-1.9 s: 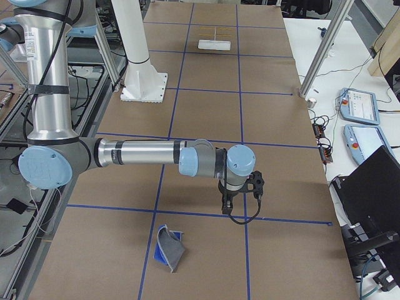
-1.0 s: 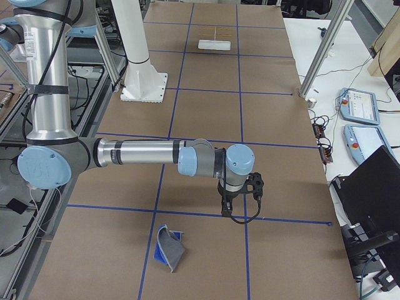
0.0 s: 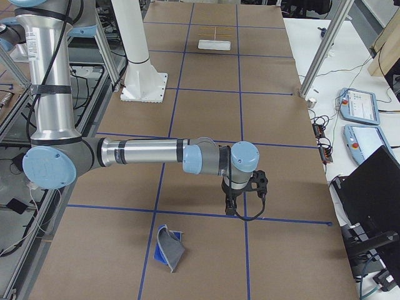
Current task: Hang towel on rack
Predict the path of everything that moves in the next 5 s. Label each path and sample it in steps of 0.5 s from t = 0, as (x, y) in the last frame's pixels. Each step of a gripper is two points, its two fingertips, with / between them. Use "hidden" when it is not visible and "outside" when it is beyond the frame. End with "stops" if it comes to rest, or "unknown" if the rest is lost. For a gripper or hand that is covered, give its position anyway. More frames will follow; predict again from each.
blue and grey towel: (169, 247) (169, 247) (169, 247) (169, 247) (169, 247) (169, 247) (185, 239) (216, 223) (237, 183) (250, 125) (247, 104)
robot's left gripper: outside/(230, 2) outside/(230, 2) outside/(230, 2) outside/(230, 1) outside/(230, 1) outside/(231, 1) outside/(231, 1) outside/(232, 1) outside/(240, 3) (243, 13)/(247, 15) (242, 33)/(250, 35)
robot's right gripper: (228, 188)/(228, 210) (225, 194)/(224, 216) (205, 208)/(205, 231) (184, 222)/(181, 245) (177, 232)/(173, 256) (175, 238)/(172, 262) (172, 245)/(171, 250) (208, 228)/(208, 229) (247, 175)/(246, 175) (250, 113)/(250, 114) (246, 86)/(246, 87)

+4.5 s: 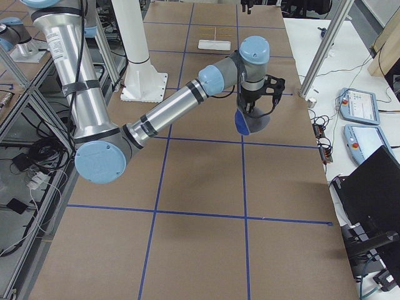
blue and grey towel: (251, 121) (247, 103) (243, 86) (235, 73) (226, 66) (223, 64) (223, 64) (223, 64) (227, 64) (234, 64) (240, 62)
robot's left gripper: (243, 14)/(248, 16) (242, 34)/(249, 37) (238, 45)/(248, 46) (237, 50)/(248, 50) (237, 53)/(247, 53) (232, 59)/(242, 59) (231, 60)/(241, 60) (231, 63)/(236, 63) (234, 63)/(234, 63) (239, 58)/(240, 58) (242, 46)/(242, 46)
robot's right gripper: (250, 110)/(250, 111) (245, 85)/(245, 86) (240, 72)/(240, 73) (234, 64)/(234, 64) (222, 57)/(222, 58) (221, 56)/(221, 56) (222, 56)/(222, 56) (222, 56)/(222, 56) (221, 58)/(221, 58) (218, 59)/(218, 63) (218, 72)/(219, 86)

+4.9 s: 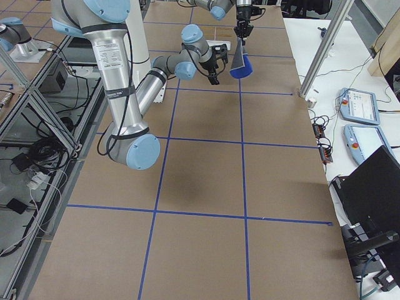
blue and grey towel: (241, 63) (233, 54) (226, 45) (220, 40) (216, 37) (216, 35) stops
robot's left gripper: (242, 47)/(242, 47) (240, 31)/(241, 31) (233, 25)/(233, 25) (224, 25)/(224, 25) (220, 21)/(220, 21) (220, 19)/(220, 19) (221, 19)/(221, 19) (224, 17)/(226, 18) (228, 11)/(231, 14) (233, 1)/(232, 6) (231, 1)/(230, 6)
robot's right gripper: (217, 69)/(218, 83) (224, 89)/(227, 102) (237, 109)/(240, 124) (244, 122)/(248, 139) (246, 125)/(250, 141) (245, 124)/(249, 141) (246, 123)/(249, 140) (245, 125)/(248, 142) (243, 132)/(245, 150) (244, 161)/(245, 180) (227, 184)/(223, 204)

